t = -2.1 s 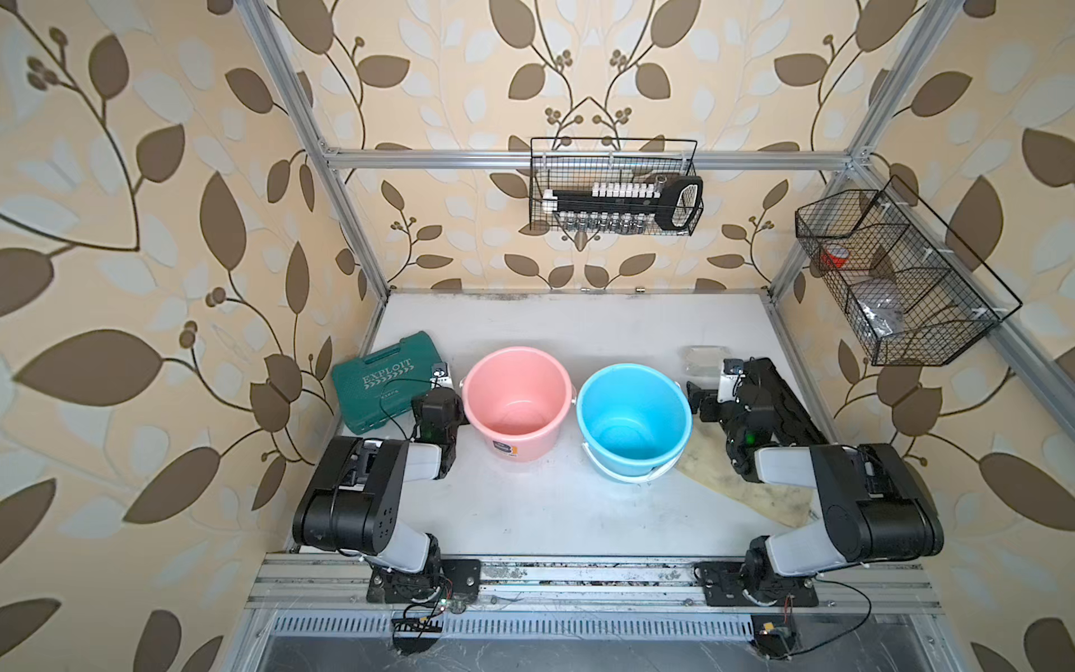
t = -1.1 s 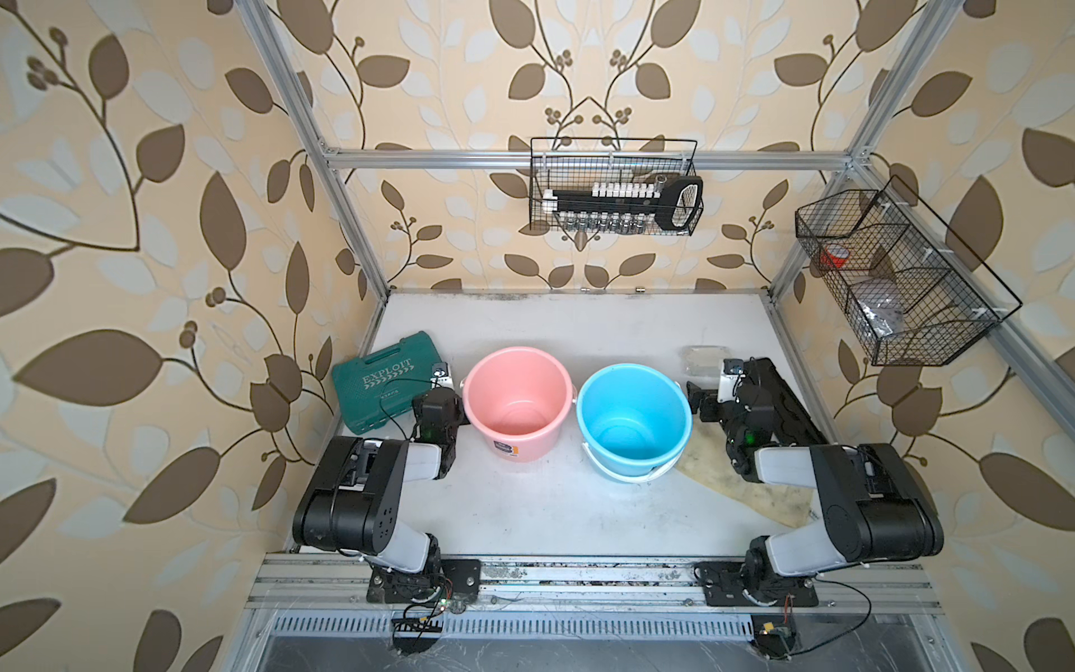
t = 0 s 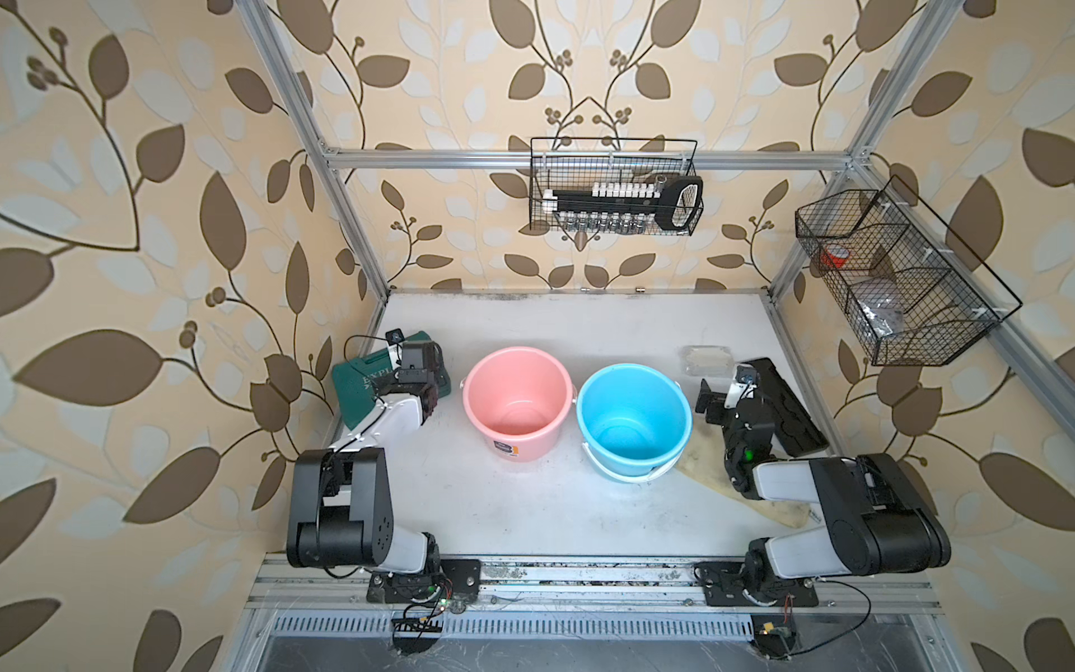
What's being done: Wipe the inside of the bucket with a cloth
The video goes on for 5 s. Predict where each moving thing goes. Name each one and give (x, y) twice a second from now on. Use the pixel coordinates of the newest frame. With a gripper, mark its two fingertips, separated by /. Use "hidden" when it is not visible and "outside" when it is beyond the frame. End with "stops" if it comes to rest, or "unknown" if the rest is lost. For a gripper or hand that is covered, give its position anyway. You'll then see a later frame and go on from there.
blue plastic bucket: (633, 422) (633, 422) (633, 422) (633, 422) (633, 422) (633, 421) (637, 414) (637, 402) (634, 388) stops
robot's left gripper: (383, 386)/(423, 370) (397, 346)/(437, 327) (499, 318)/(543, 319) (568, 340)/(610, 354) (583, 353)/(617, 367) (592, 371)/(609, 379) (600, 376)/(603, 378) (600, 369)/(604, 370) (591, 362)/(595, 364) (599, 345)/(603, 347) (596, 347)/(600, 348)
robot's right gripper: (705, 382)/(748, 388) (711, 377)/(757, 385) (753, 373)/(802, 395) (730, 404)/(777, 423) (716, 421)/(759, 444) (714, 427)/(757, 452) (713, 437)/(756, 462) (714, 451)/(759, 476) (716, 450)/(760, 474) (712, 455)/(755, 476) (712, 454)/(737, 466)

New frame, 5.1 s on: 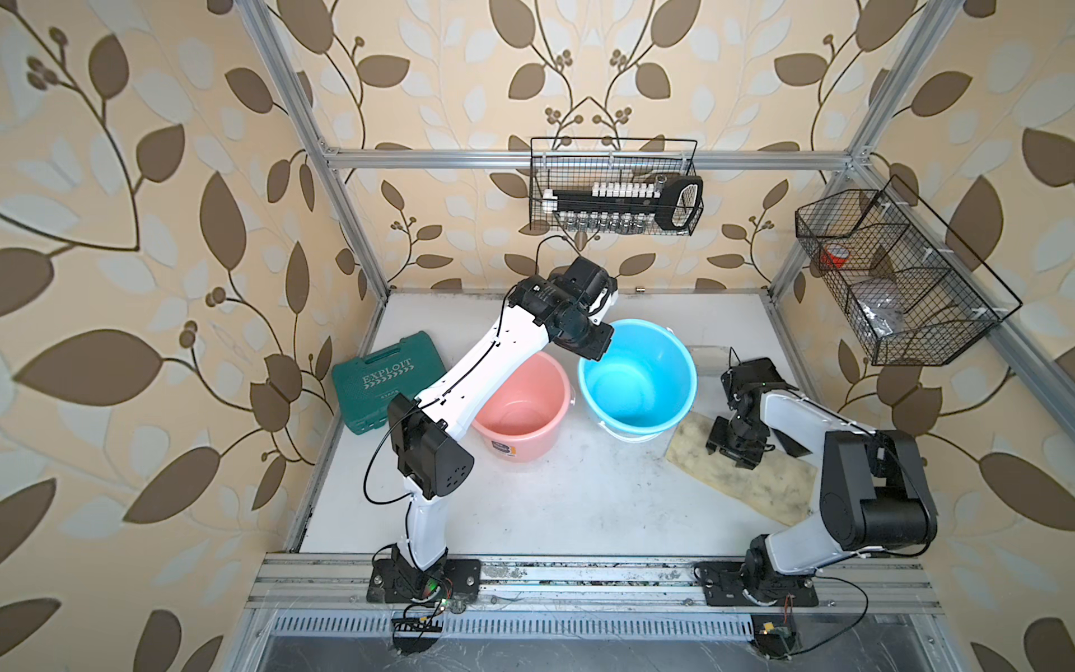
pale yellow cloth: (741, 469) (736, 465) (726, 457) (721, 453) (718, 419) (698, 361) (660, 348) (656, 363) (645, 376) (639, 383) (632, 385)
robot's right gripper: (711, 454)/(736, 466) (705, 450)/(747, 470) (702, 446)/(730, 457) (713, 448)/(715, 448) (710, 418)/(712, 419) (725, 357)/(727, 358) (664, 351)/(666, 350) (663, 363)/(665, 363) (658, 374)/(660, 373) (647, 384)/(649, 383) (642, 395)/(644, 394)

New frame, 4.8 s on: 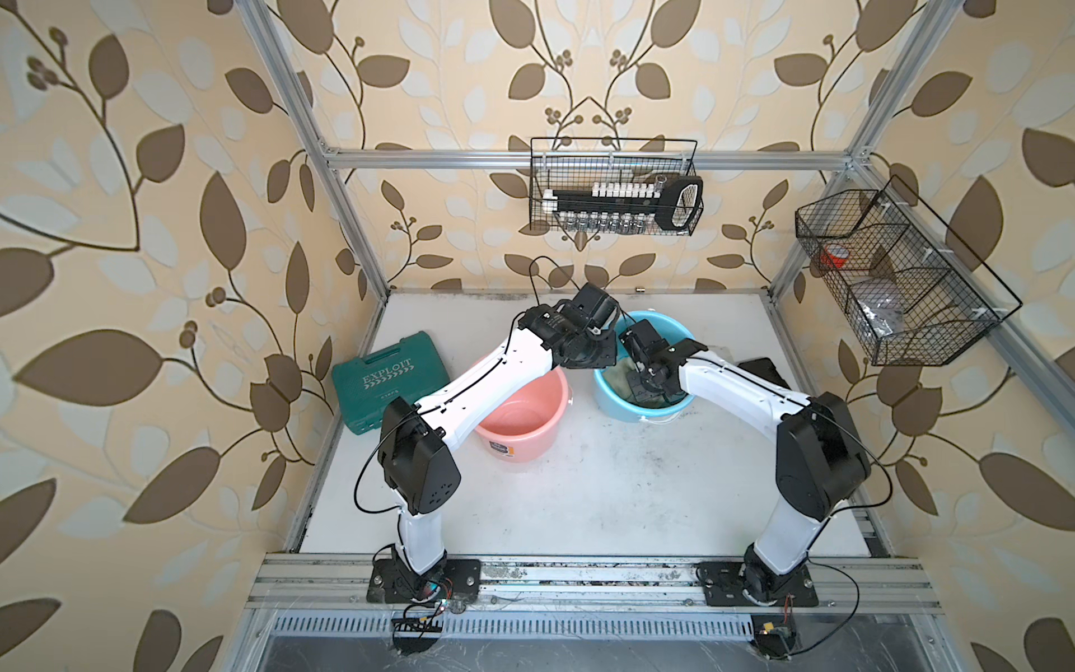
blue plastic bucket: (645, 366) (638, 376) (640, 383) (646, 395) (645, 399) (640, 397) (637, 390) (641, 382) (639, 381) (640, 386) (647, 393)
robot's left gripper: (601, 357)/(606, 357) (594, 369)/(599, 369) stops
robot's right gripper: (649, 385)/(651, 384) (619, 411)/(621, 410) (608, 405)/(609, 405) (638, 379)/(640, 378) (654, 386)/(656, 385) (652, 391)/(654, 390) (653, 397)/(654, 396) (651, 406)/(653, 405) (627, 412)/(628, 411) (627, 395)/(628, 395) (655, 396)/(657, 395)

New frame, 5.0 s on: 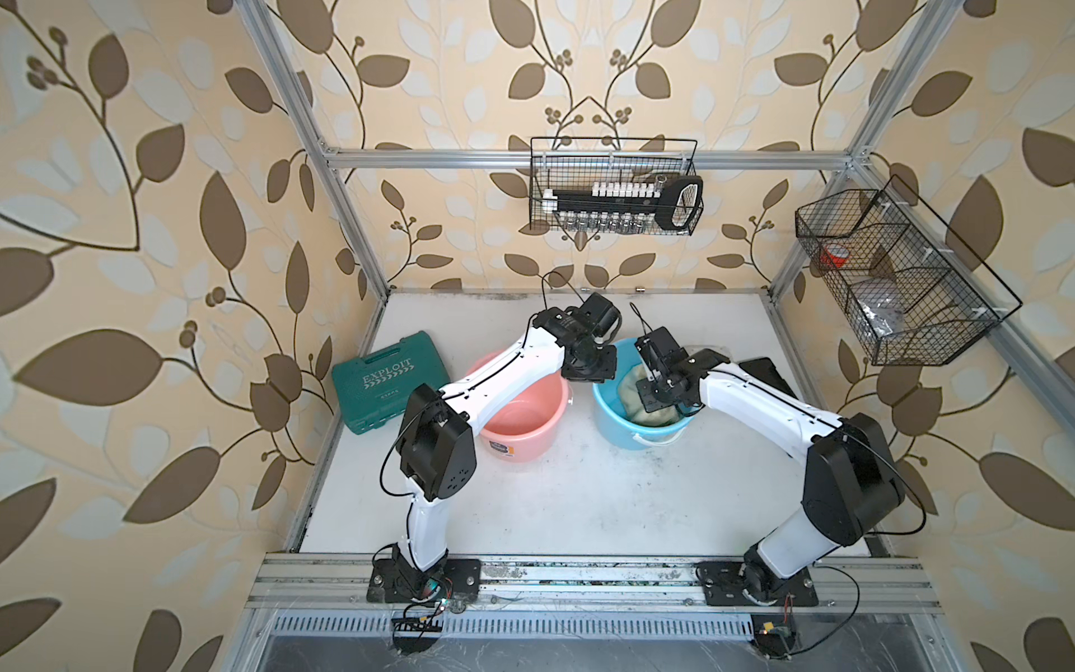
blue plastic bucket: (647, 393) (645, 385) stops
pale yellow cloth: (648, 395) (645, 396) (634, 394) (625, 387) (624, 375) (631, 377) (642, 389) (654, 388) (646, 390) (632, 390) (632, 385)
robot's right gripper: (655, 396)/(657, 395) (658, 408)/(660, 408) (643, 415)/(645, 415) (602, 406)/(604, 406) (603, 379)/(605, 379) (604, 394)/(606, 394) (643, 401)/(645, 401) (666, 375)/(668, 375) (647, 398)/(649, 398) (607, 385)/(608, 385) (631, 408)/(633, 408)

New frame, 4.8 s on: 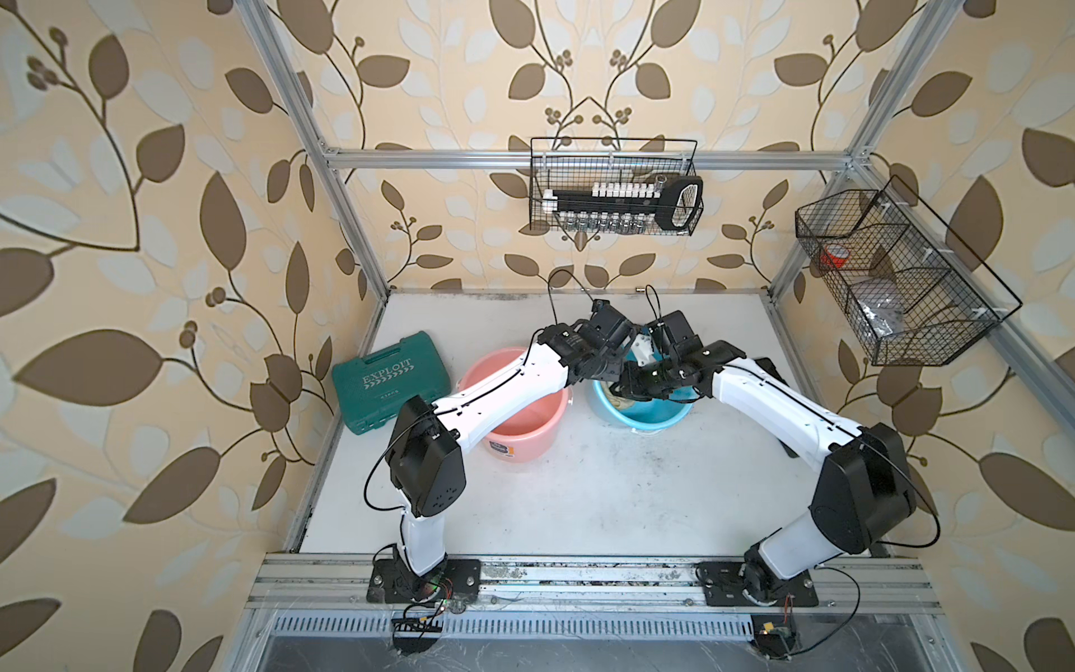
pale yellow cloth: (625, 386) (643, 383) (662, 379) (668, 384) (667, 397) (656, 412) (638, 427) (686, 433) (696, 405) (653, 373) (657, 370)
robot's right gripper: (612, 392)/(613, 392) (668, 399)/(670, 399) (681, 362)/(683, 361) (684, 369)/(687, 368) (689, 385)/(691, 384) (671, 417)/(673, 416) (632, 425)/(633, 424) (693, 462)/(696, 462) (721, 400)/(723, 400) (648, 366)/(650, 366) (681, 373)/(683, 373)

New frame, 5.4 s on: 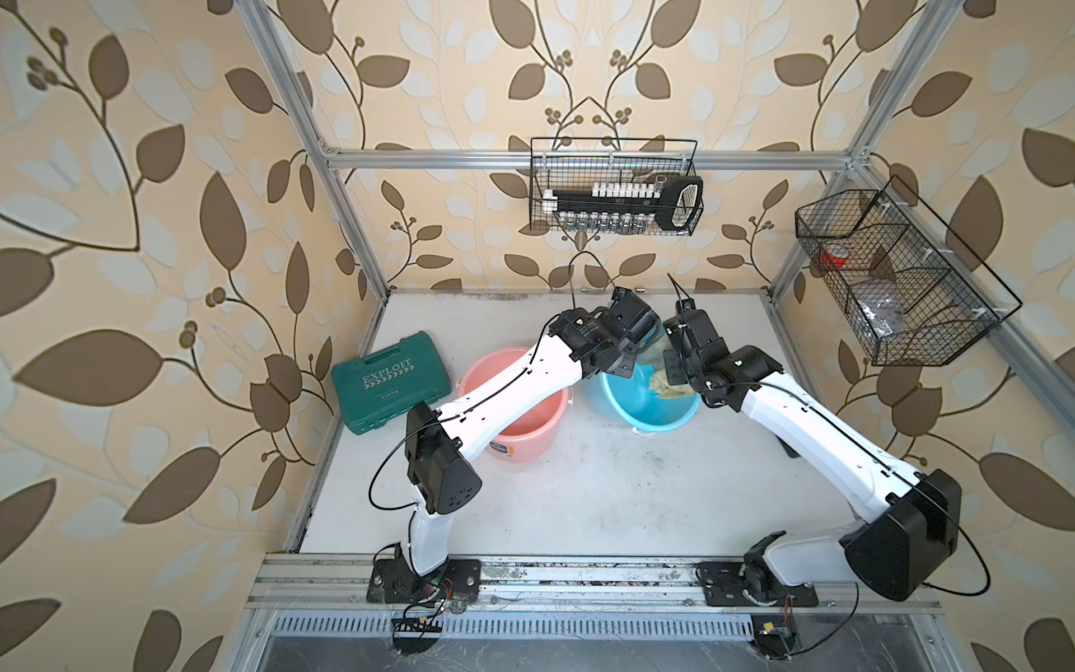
blue plastic bucket: (645, 378) (653, 384) (655, 383) (647, 376) (641, 371) (637, 366) (631, 366) (627, 364) (623, 361) (635, 374) (651, 381)
pale yellow cloth: (665, 366) (661, 360) (664, 357) (659, 383) (657, 381) (657, 370) (675, 364) (705, 372) (736, 380) (692, 360) (655, 362)
robot's left gripper: (606, 352)/(610, 354) (617, 363)/(622, 364) (613, 359)/(617, 360) (604, 350)/(609, 351) (598, 350)/(603, 350) (593, 342)/(597, 343) (590, 349)/(594, 350) (580, 335)/(584, 335) (581, 342)/(585, 343) (594, 359)/(598, 359) (610, 364)/(614, 364)
robot's right gripper: (685, 357)/(688, 356) (650, 345)/(652, 345) (676, 343)/(678, 343) (681, 379)/(683, 378) (672, 392)/(674, 391) (677, 359)/(679, 359) (679, 348)/(681, 348) (709, 383)/(712, 383) (748, 381)/(751, 381) (667, 338)/(669, 338) (648, 356)/(650, 356)

